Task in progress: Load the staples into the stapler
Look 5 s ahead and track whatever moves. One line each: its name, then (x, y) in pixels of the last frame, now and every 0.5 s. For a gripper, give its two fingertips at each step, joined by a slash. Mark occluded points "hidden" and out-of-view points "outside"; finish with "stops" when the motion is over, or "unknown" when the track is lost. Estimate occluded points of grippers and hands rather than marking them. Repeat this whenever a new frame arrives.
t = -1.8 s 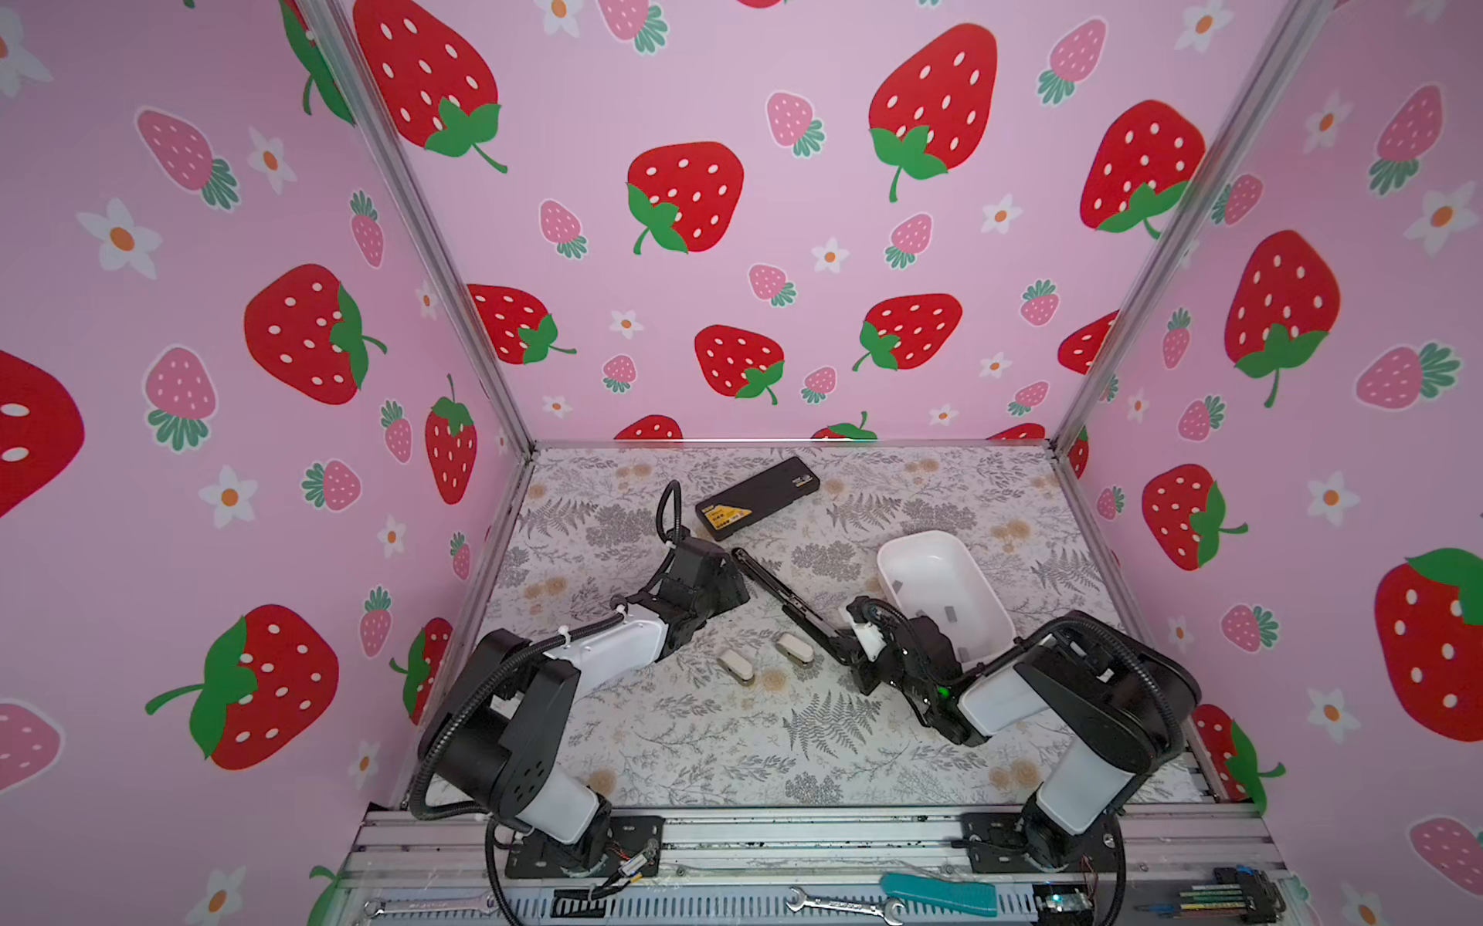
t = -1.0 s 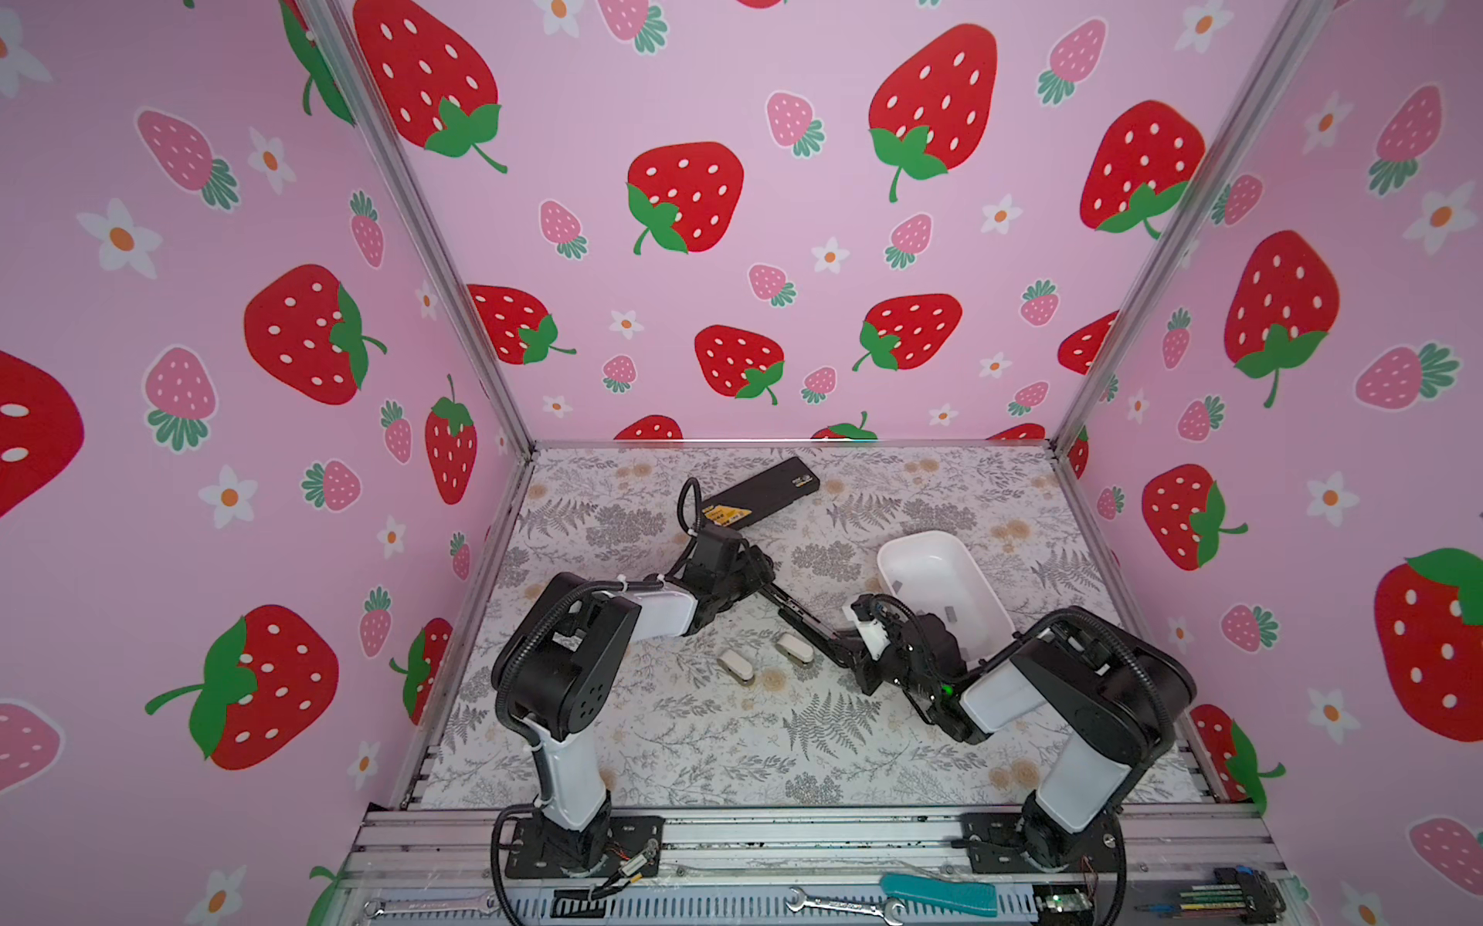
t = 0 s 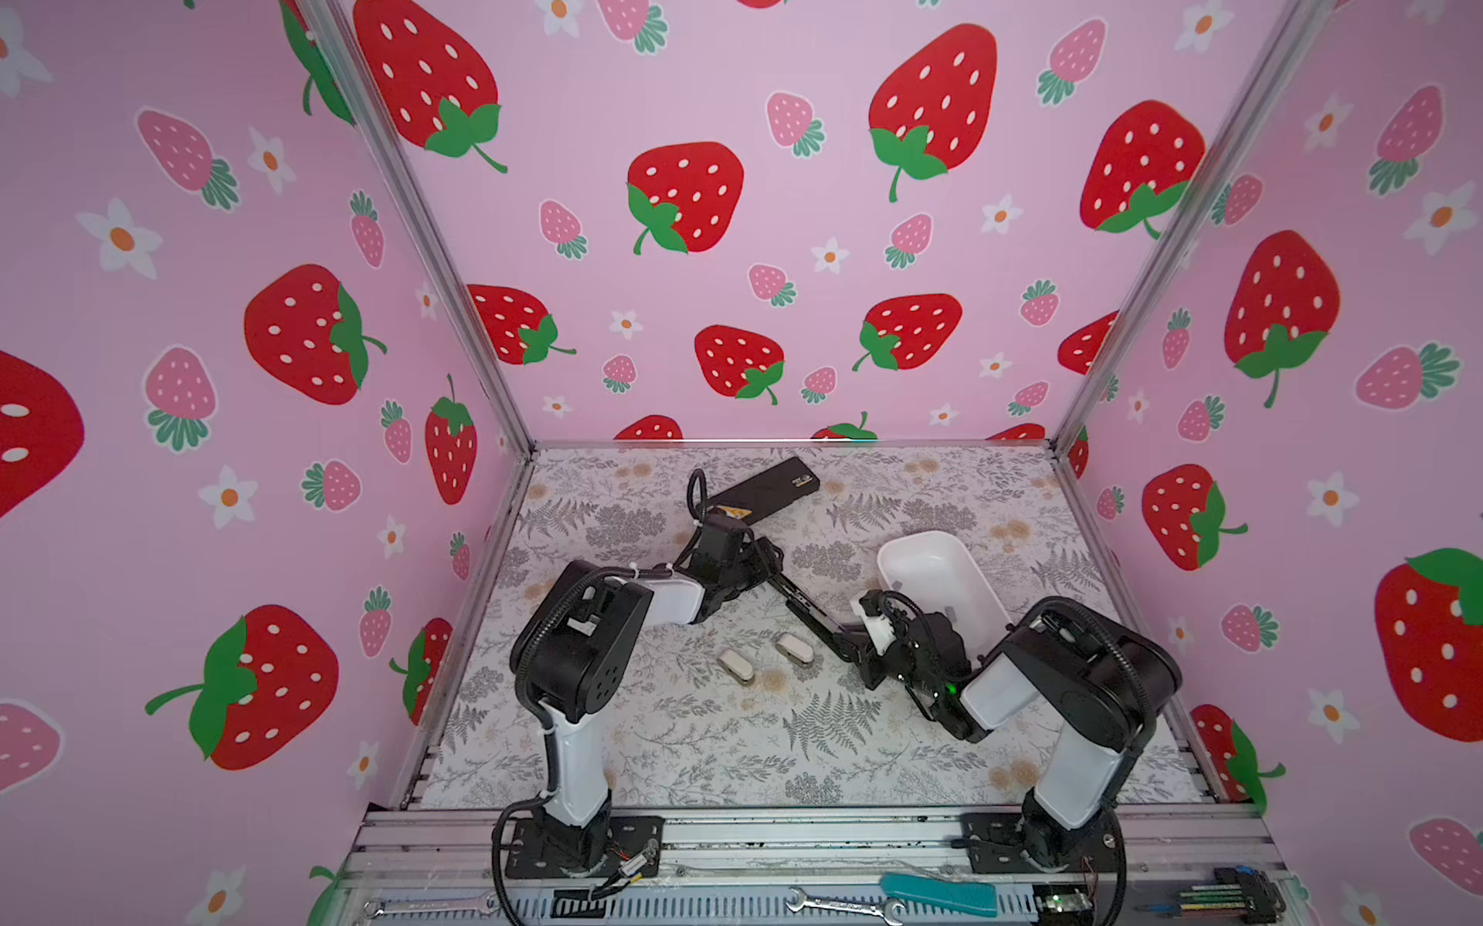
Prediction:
black stapler: (813, 613) (816, 613) (809, 620) (810, 624) (816, 622) (824, 622) (831, 625) (837, 629) (842, 633) stops
left gripper: (767, 546)/(781, 567) (767, 544)/(783, 563) (755, 549)/(772, 564) (755, 548)/(774, 561) (769, 545)/(791, 558) (792, 551)/(813, 565) (812, 568)/(830, 582) (829, 588)/(843, 602) (843, 606)/(852, 621) (840, 616)/(846, 635) (831, 615)/(835, 637)

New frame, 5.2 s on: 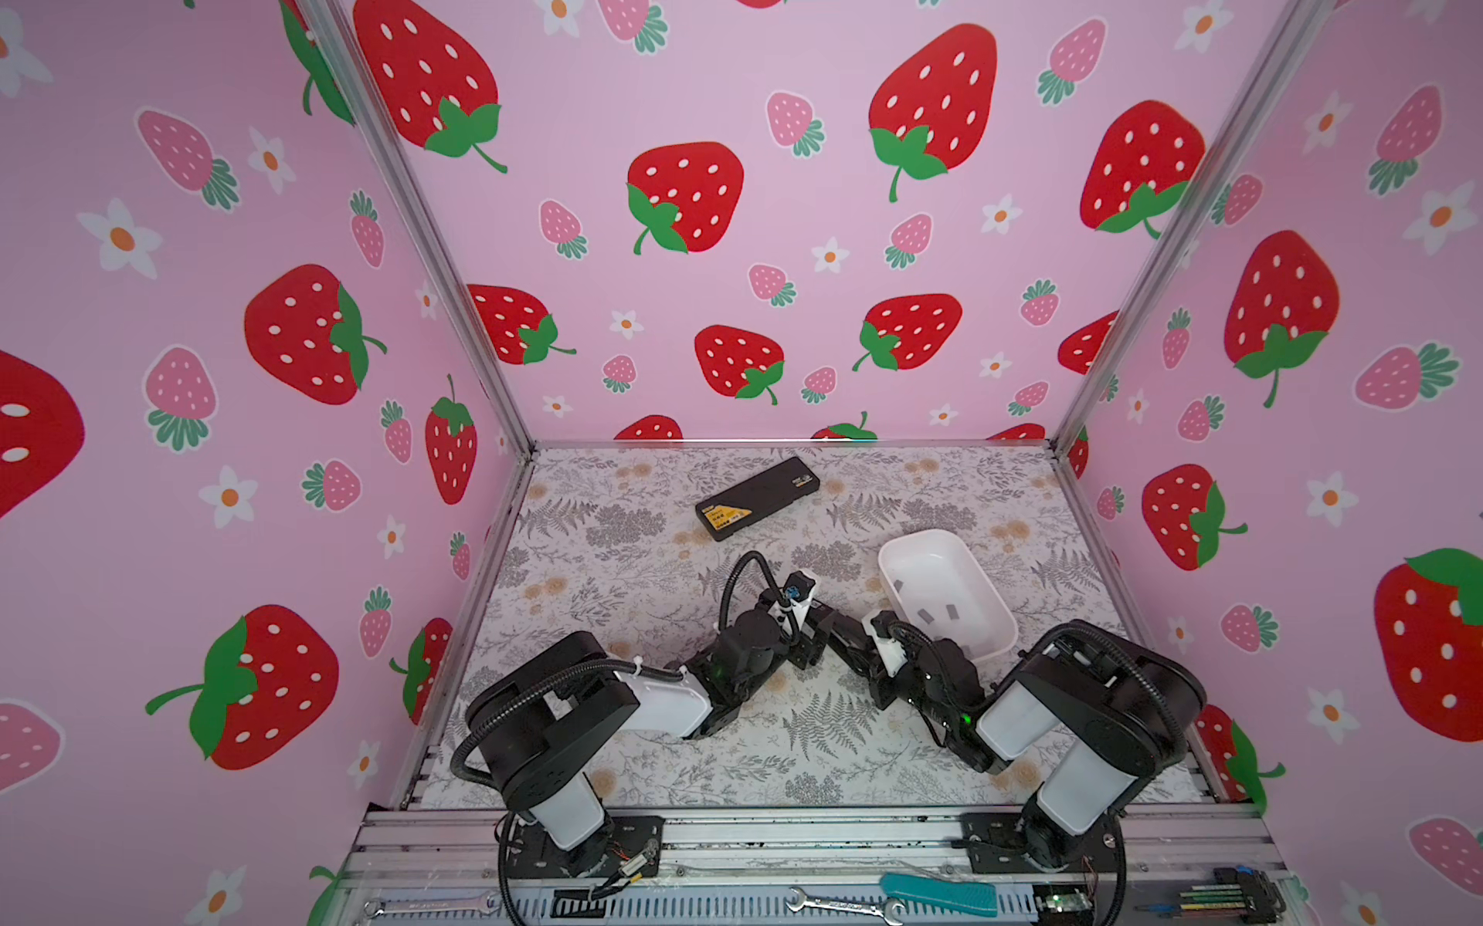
left gripper: (825, 611)/(830, 634) (823, 607)/(825, 632) (826, 603)/(831, 628) (831, 605)/(837, 631) (838, 607)/(842, 632) (840, 608)/(845, 633) (842, 609)/(847, 634) (837, 600)/(847, 621) (820, 585)/(838, 600) (772, 569)/(799, 580) (700, 546)/(729, 550)
right gripper: (857, 669)/(874, 651) (860, 669)/(876, 651) (874, 662)/(890, 638) (869, 662)/(885, 640) (861, 661)/(877, 641) (857, 660)/(875, 640) (854, 658)/(872, 639) (857, 659)/(874, 640) (870, 653)/(892, 634) (911, 605)/(962, 596) (950, 569)/(1008, 570)

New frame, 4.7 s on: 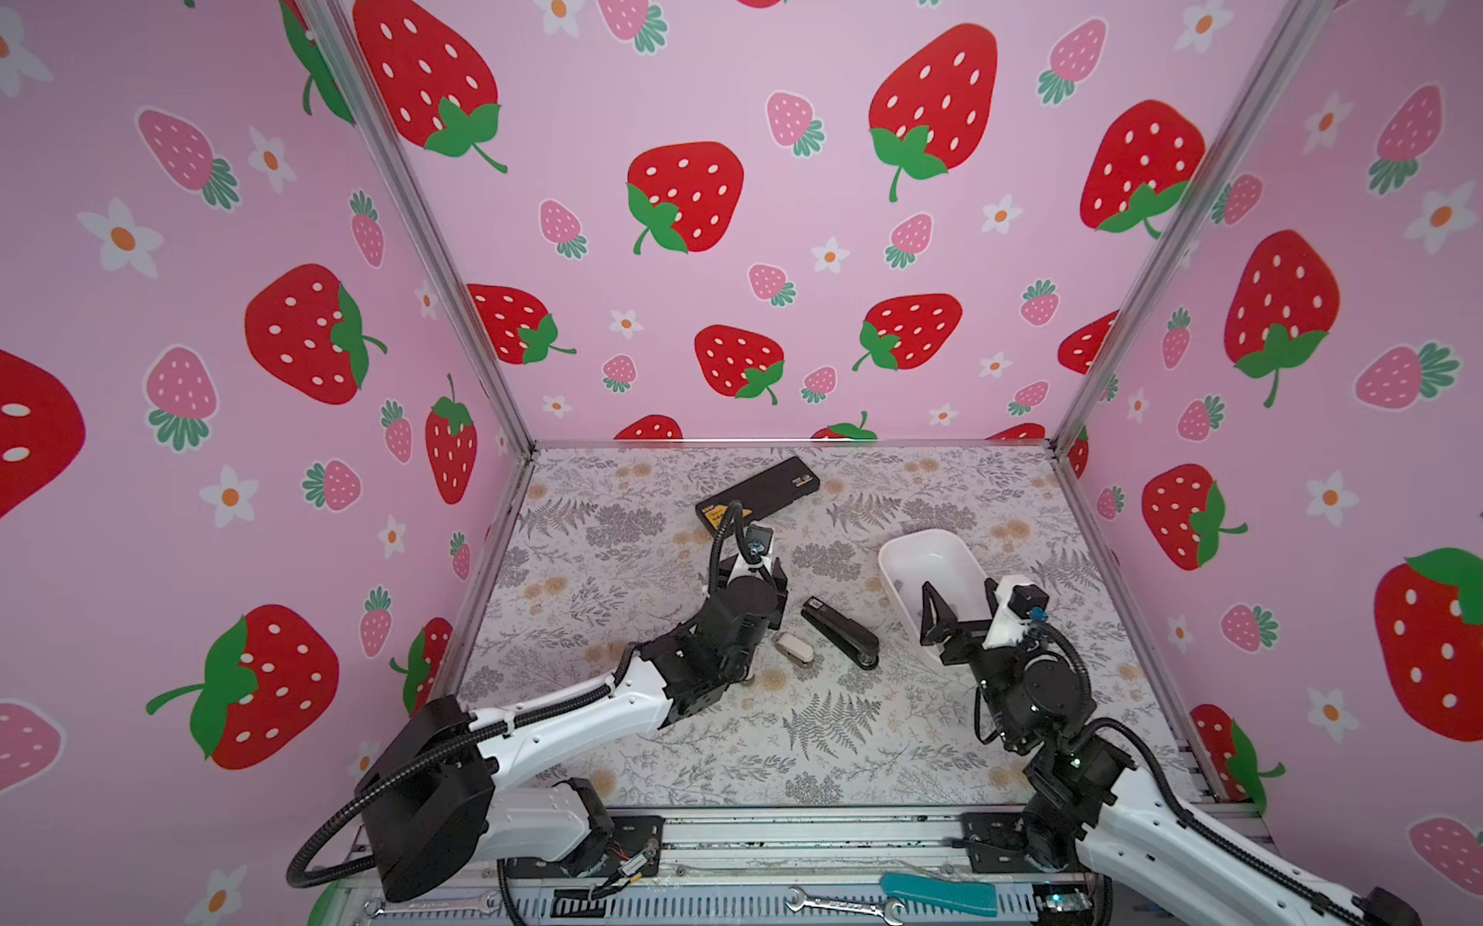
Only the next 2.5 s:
left gripper: (753, 563)/(783, 572) (665, 534)/(692, 535) (622, 538)/(647, 537) (608, 564)/(632, 563) (615, 574)/(638, 574) (623, 574)/(646, 573)
right gripper: (927, 586)/(989, 581) (965, 558)/(1021, 563) (983, 556)/(1030, 563) (988, 572)/(1024, 576) (977, 577)/(1011, 578) (973, 567)/(1008, 568)

